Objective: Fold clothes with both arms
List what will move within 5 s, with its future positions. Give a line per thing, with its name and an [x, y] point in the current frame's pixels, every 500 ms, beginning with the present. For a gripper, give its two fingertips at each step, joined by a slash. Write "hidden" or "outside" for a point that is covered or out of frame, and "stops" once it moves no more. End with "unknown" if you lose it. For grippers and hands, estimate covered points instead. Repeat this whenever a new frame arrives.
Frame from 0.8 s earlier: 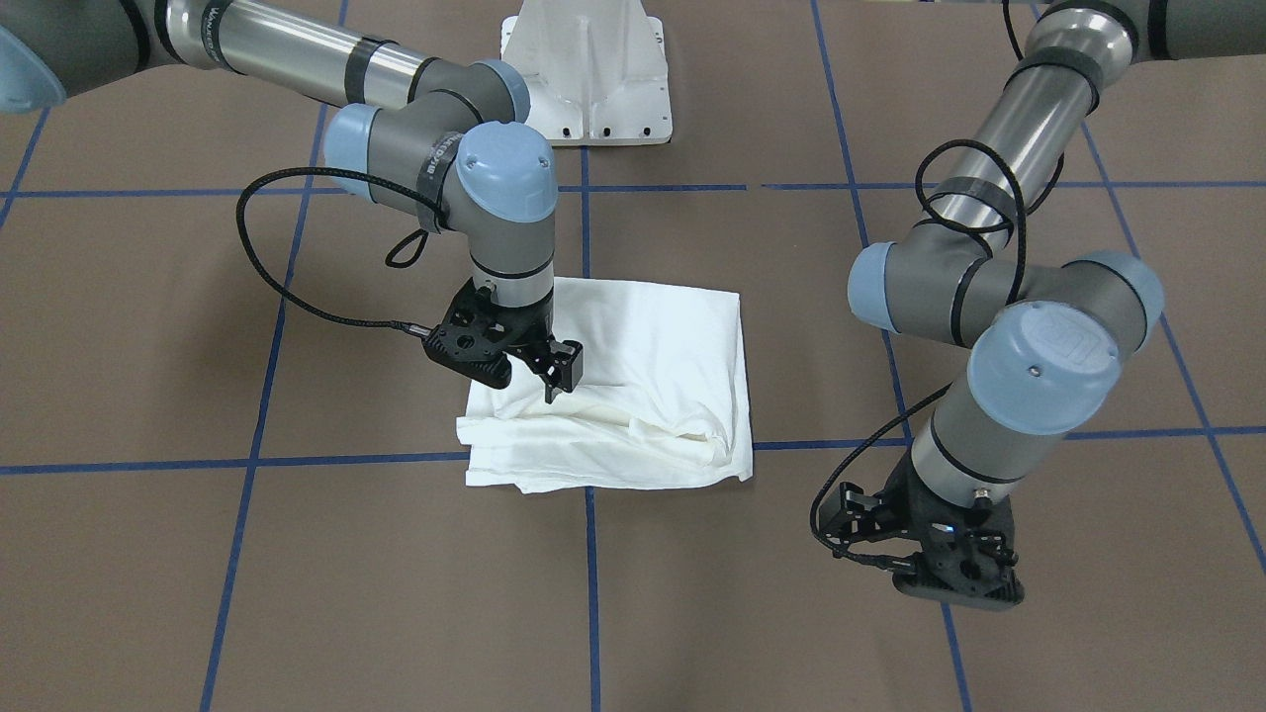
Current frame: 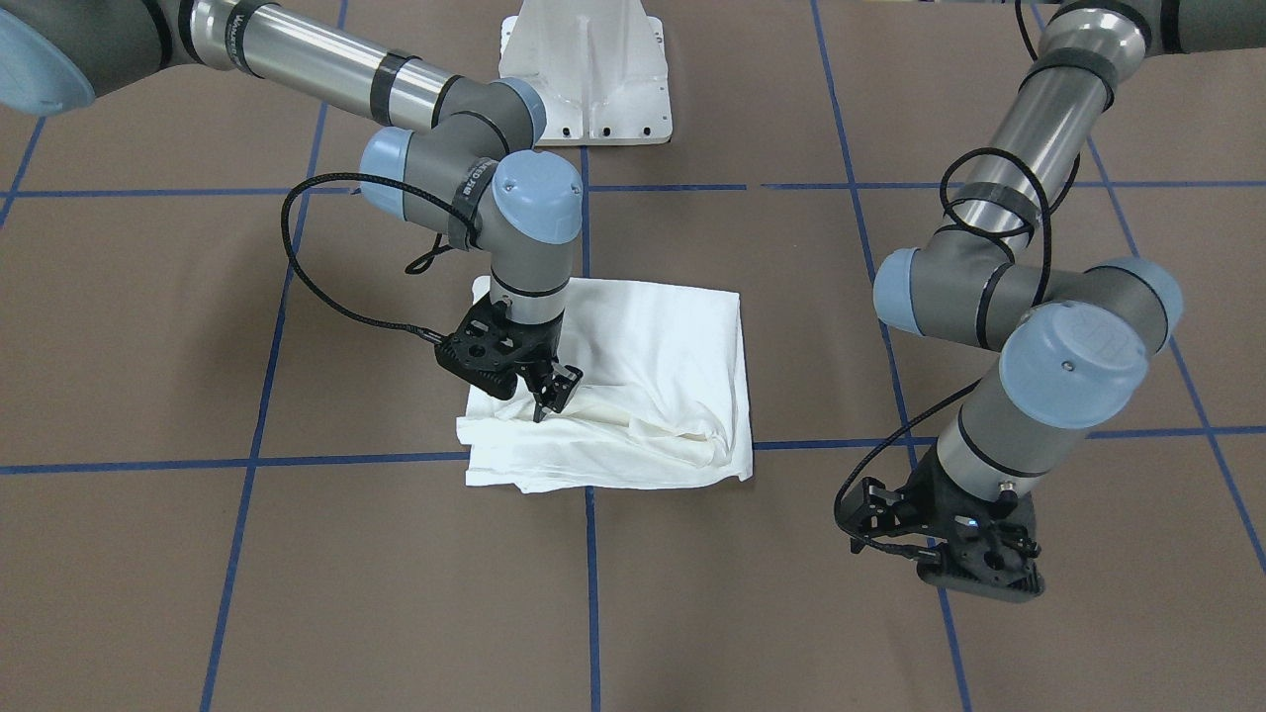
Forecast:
white folded garment: [607, 386] [602, 389] [578, 408] [574, 411] stops
robot's left gripper: [944, 564]/[859, 546] [940, 563]/[856, 544] [944, 558]/[861, 540] [947, 557]/[865, 538] [950, 556]/[867, 537] [949, 555]/[867, 536] [946, 553]/[864, 534] [943, 551]/[860, 531] [958, 522]/[875, 500] [1111, 512]/[1014, 479] outside/[1180, 437]
robot's right gripper: [532, 418]/[498, 399] [494, 431]/[493, 430] [466, 468]/[464, 467] [534, 482]/[481, 461] [617, 404]/[543, 392] [607, 410]/[537, 400] [568, 496]/[494, 485] [564, 536]/[484, 525] [505, 534]/[416, 531] [298, 520]/[193, 534] [8, 465]/outside

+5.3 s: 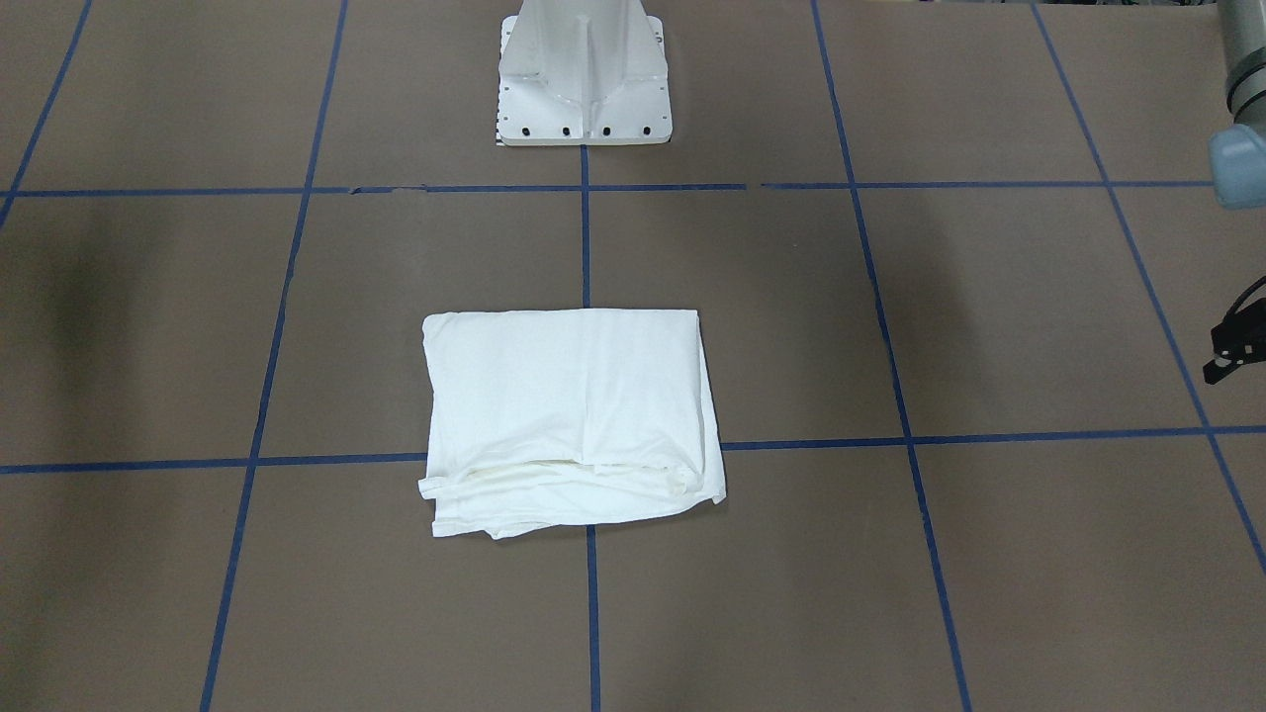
robot's left gripper: outside/[1214, 377] outside/[1246, 316] outside outside outside stops

